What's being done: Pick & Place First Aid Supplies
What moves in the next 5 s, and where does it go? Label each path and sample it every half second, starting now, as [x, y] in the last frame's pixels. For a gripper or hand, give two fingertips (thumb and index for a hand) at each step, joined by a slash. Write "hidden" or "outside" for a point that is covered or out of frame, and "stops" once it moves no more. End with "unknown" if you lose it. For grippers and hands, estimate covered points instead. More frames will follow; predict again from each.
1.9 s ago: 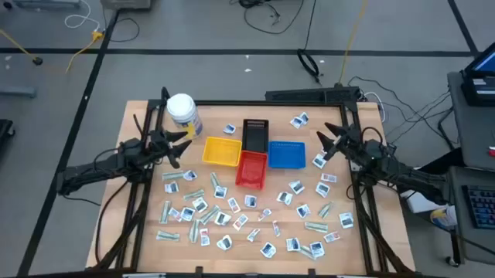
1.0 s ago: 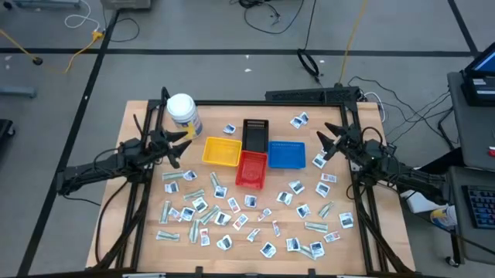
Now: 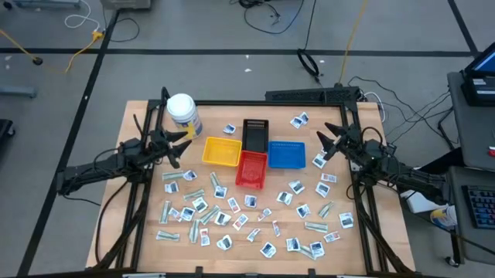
human hand: outside outside outside outside outside outside outside [365, 263]/[374, 274] [355, 259]/[366, 271] [346, 254]/[360, 268] [350, 256]/[363, 270]
robot's right gripper: [319, 130]/[326, 123] [319, 130]/[326, 123] [319, 130]/[325, 123] [313, 125]/[323, 119] [308, 139]/[318, 132] [307, 142]/[317, 136] [303, 114]/[313, 108] [305, 106]/[316, 101] [299, 113]/[309, 109] [303, 113]/[306, 112] [305, 112]/[305, 112]

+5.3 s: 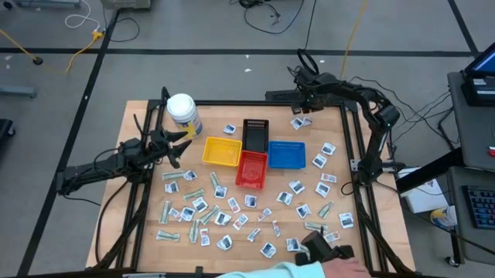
white and blue square packet: [306, 121] [306, 121] [305, 121] [304, 120] [303, 120] [302, 117] [298, 120] [292, 134] [287, 149] [284, 159] [284, 161]
robot's right gripper: [307, 111]/[311, 110] [309, 118]/[316, 119] [306, 119]/[312, 121] [304, 116]/[310, 117] [305, 119]/[307, 119] [309, 114]/[310, 114] [313, 116]/[313, 116] [295, 139]/[295, 139] [286, 152]/[286, 152] [282, 155]/[282, 155] [281, 157]/[284, 149]

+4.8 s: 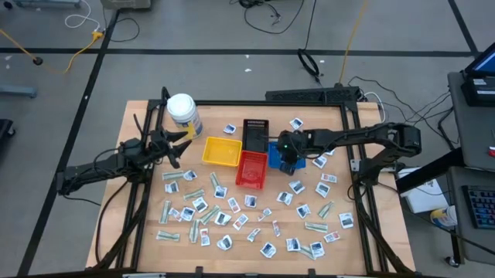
white and blue square packet: [296, 124] [296, 124] hidden [296, 124] [296, 124] [296, 124] [296, 124] [301, 123] [306, 123] [301, 134] [289, 151]
robot's right gripper: [282, 156]/[283, 152] [282, 149]/[285, 141] [286, 134]/[290, 127] [296, 108]/[302, 103] [295, 114]/[301, 110] [293, 123]/[298, 119] [295, 122]/[296, 122] [298, 118]/[298, 118] [309, 115]/[309, 115] [301, 126]/[301, 126] [292, 145]/[292, 145]

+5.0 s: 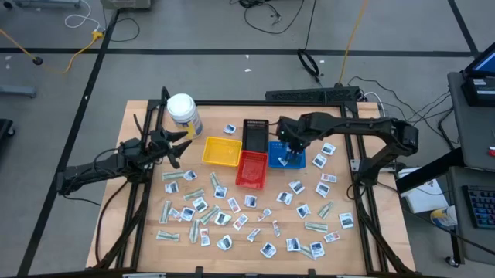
robot's right gripper: [292, 145]/[292, 145] [287, 146]/[287, 146] [286, 151]/[288, 147] [286, 152]/[292, 144] [291, 154]/[300, 151] [289, 169]/[299, 166] [297, 200]/[306, 196] [301, 210]/[310, 206] [300, 209]/[308, 206] [305, 205]/[305, 205] [306, 193]/[306, 193]

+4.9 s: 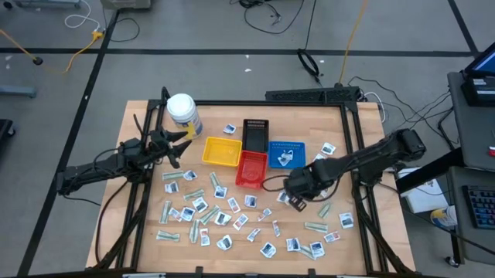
robot's right gripper: [306, 194]/[306, 194] [301, 186]/[301, 185] [299, 159]/[299, 159] [295, 153]/[295, 153] [291, 156]/[293, 153] [289, 155]/[293, 150] [286, 149]/[291, 146] [283, 167]/[288, 165] [285, 203]/[291, 200] [295, 230]/[301, 227] [291, 239]/[297, 235]

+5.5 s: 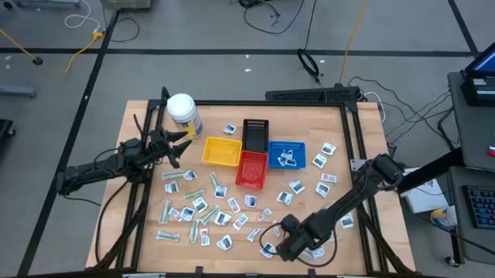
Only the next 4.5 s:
robot's right gripper: [289, 248]/[295, 244] [293, 245]/[296, 242] [291, 244]/[291, 244] [289, 242]/[291, 237] [314, 247]/[311, 240] [320, 248]/[316, 242] [314, 249]/[310, 243] [312, 247]/[310, 245] [315, 244]/[315, 244] [317, 239]/[317, 239]

